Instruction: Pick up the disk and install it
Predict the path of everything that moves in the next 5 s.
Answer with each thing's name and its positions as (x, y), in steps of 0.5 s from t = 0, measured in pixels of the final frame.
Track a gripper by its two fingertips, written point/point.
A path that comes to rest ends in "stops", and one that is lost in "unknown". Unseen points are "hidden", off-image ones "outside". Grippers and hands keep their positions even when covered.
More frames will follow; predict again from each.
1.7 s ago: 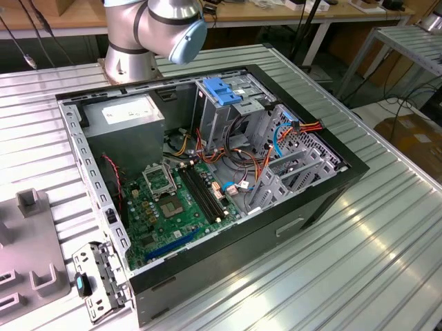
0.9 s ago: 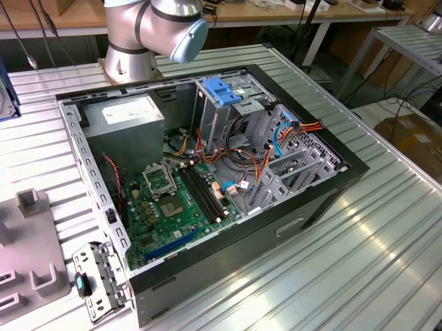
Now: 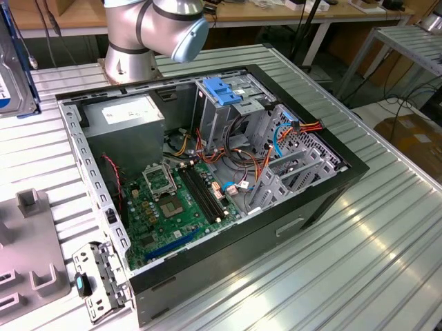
hard disk in blue caddy: (8, 62) (12, 60) (16, 58) (20, 55) (25, 54) (31, 54) (36, 55) (41, 57) (50, 59) (66, 58) (86, 57)
gripper: outside outside outside outside outside outside outside outside (5, 28)/(8, 42) (30, 27)/(35, 41) (54, 27)/(60, 40)

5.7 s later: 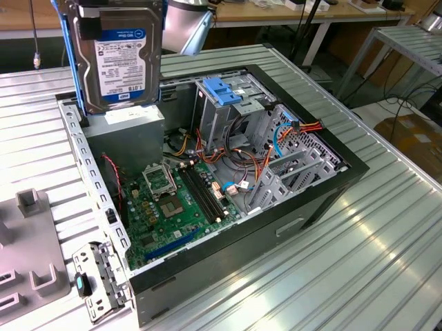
hard disk in blue caddy: (114, 55) (127, 56) (139, 56) (145, 55) (148, 56) (148, 57) (151, 60) (154, 63) (156, 66) (159, 69) (162, 72)
gripper: (89, 27)/(96, 39) (97, 28)/(104, 40) (112, 29)/(120, 41) (121, 29)/(129, 40) (122, 29)/(129, 41) (122, 30)/(130, 42) (124, 32)/(132, 44) (125, 34)/(133, 46) (129, 40)/(138, 52) (134, 46)/(143, 59) (138, 50)/(146, 64)

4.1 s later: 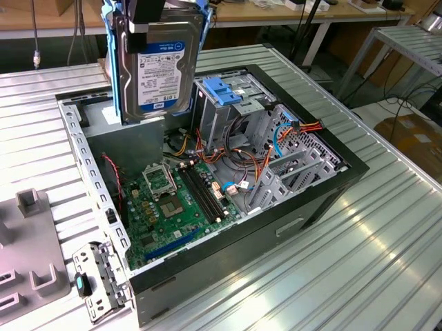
hard disk in blue caddy: (157, 66) (160, 70) (163, 73) (166, 77) (167, 79) (169, 80) (170, 81) (171, 82) (172, 83) stops
gripper: (130, 41)/(139, 54) (135, 47)/(144, 60) (138, 51)/(147, 64) (139, 52)/(148, 65) (141, 54)/(150, 67) (142, 55)/(151, 68) (143, 56)/(152, 69) (145, 57)/(154, 70) (146, 57)/(155, 71) stops

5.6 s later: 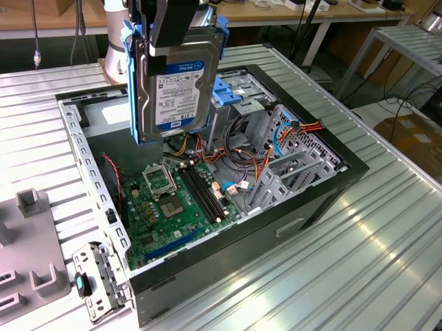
hard disk in blue caddy: (175, 85) (175, 86) (176, 86) (176, 87) (177, 88) (179, 90) (180, 92) (183, 93) (190, 92) (200, 90) (211, 88)
gripper: (148, 60)/(157, 74) (149, 61)/(158, 74) (149, 61)/(158, 75) (149, 62)/(159, 76) (150, 63)/(160, 77) (152, 65)/(161, 79) (153, 67)/(163, 81) (154, 68)/(164, 83) (161, 68)/(171, 82) (174, 66)/(184, 79) (187, 64)/(197, 77)

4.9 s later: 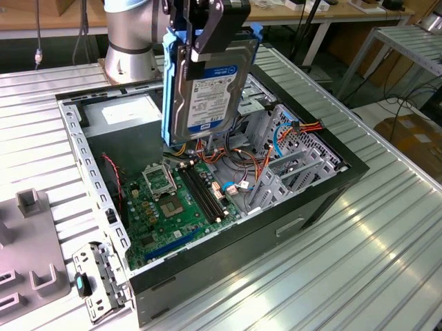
hard disk in blue caddy: (209, 88) (219, 88) (228, 87) (237, 87) (246, 87) (256, 91) (262, 94) (265, 96) (268, 98) (272, 98) (275, 98)
gripper: (185, 64)/(195, 77) (198, 62)/(209, 75) (213, 60)/(224, 72) (220, 59)/(232, 71) (227, 67)/(239, 79) (235, 70)/(247, 83) (245, 73)/(257, 86) (251, 78)/(263, 91) (251, 78)/(263, 92) (253, 78)/(265, 91) (259, 78)/(271, 90)

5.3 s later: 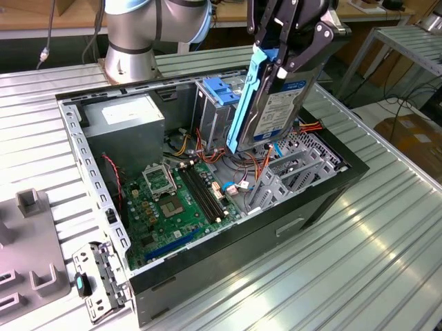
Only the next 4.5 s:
hard disk in blue caddy: (278, 97) (282, 99) (290, 102) (297, 104) (304, 105) (309, 106) (314, 109) (317, 113) (317, 117) (316, 122)
gripper: (261, 77)/(274, 90) (264, 79)/(277, 92) (275, 84)/(288, 97) (282, 86)/(295, 99) (288, 87)/(302, 99) (295, 89)/(308, 101) (300, 91)/(313, 103) (302, 96)/(315, 108) (303, 99)/(316, 111) (303, 105)/(316, 117)

